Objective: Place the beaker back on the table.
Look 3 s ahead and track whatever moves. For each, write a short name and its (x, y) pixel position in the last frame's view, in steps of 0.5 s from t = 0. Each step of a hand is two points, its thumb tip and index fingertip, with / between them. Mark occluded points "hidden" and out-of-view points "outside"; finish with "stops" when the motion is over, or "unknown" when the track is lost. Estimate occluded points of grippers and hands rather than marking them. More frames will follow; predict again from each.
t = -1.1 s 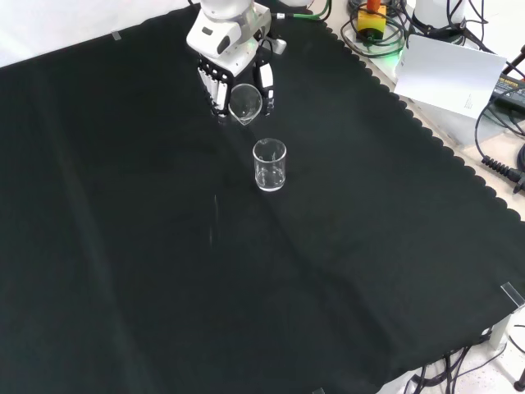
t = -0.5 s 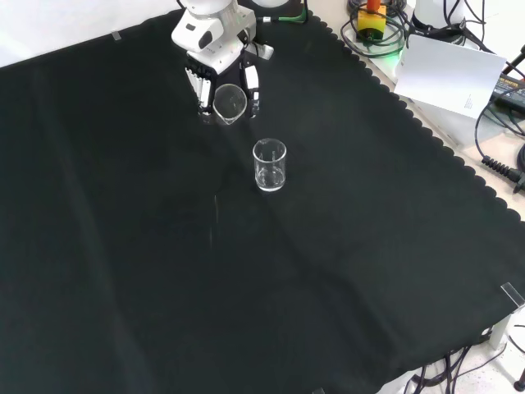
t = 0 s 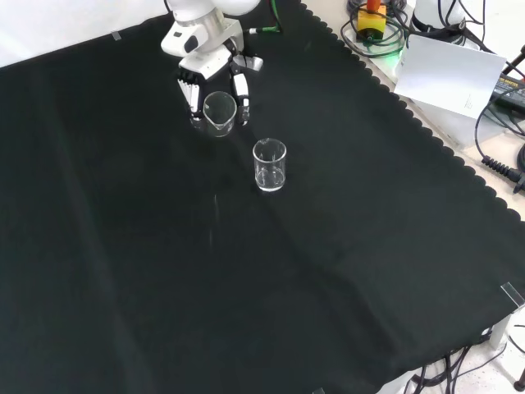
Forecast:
clear glass beaker with spout: (219, 114) (214, 127) (212, 134) (211, 136) (210, 137) (207, 139) (204, 142)
white and black robot hand: (244, 124)/(199, 126) (238, 134)/(194, 139) (235, 140)/(192, 145) (234, 142)/(190, 146) (234, 142)/(188, 144) (232, 140)/(184, 143) (229, 137)/(178, 141)

